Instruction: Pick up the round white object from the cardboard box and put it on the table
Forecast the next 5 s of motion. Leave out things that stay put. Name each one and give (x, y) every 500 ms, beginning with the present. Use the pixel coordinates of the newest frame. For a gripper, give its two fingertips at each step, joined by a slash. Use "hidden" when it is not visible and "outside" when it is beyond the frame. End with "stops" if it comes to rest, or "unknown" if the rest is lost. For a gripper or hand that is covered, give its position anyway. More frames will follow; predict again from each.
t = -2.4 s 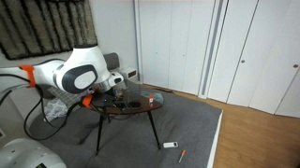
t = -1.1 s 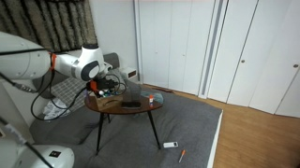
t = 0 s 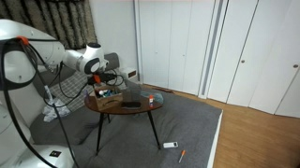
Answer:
gripper: (106, 85)/(94, 87) (109, 86)/(98, 88) (107, 87)/(96, 88) (106, 89)/(97, 90) (104, 91)/(97, 92) (104, 93)/(98, 94) (104, 93)/(99, 94) (104, 93)/(99, 94) (104, 93)/(99, 94) (103, 92)/(98, 93) (103, 88)/(97, 89)

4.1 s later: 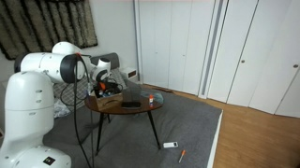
round white ball: (101, 93) (100, 92) (100, 91) (102, 92) (107, 97) (111, 102) (112, 105) (114, 107) (115, 108) stops
gripper: (103, 93)/(99, 94) (102, 91)/(97, 91) (103, 88)/(98, 89) (104, 92)/(98, 93) (110, 98)/(104, 98) (116, 104)/(110, 104) (116, 105)/(111, 105) (118, 107)/(112, 108) stops

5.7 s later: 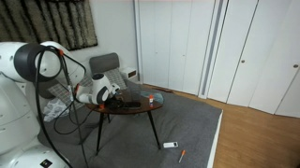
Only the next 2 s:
gripper: (120, 107)/(111, 108) (119, 106)/(111, 107) (116, 107)/(105, 107) (113, 102)/(101, 101) (118, 87)/(105, 89)

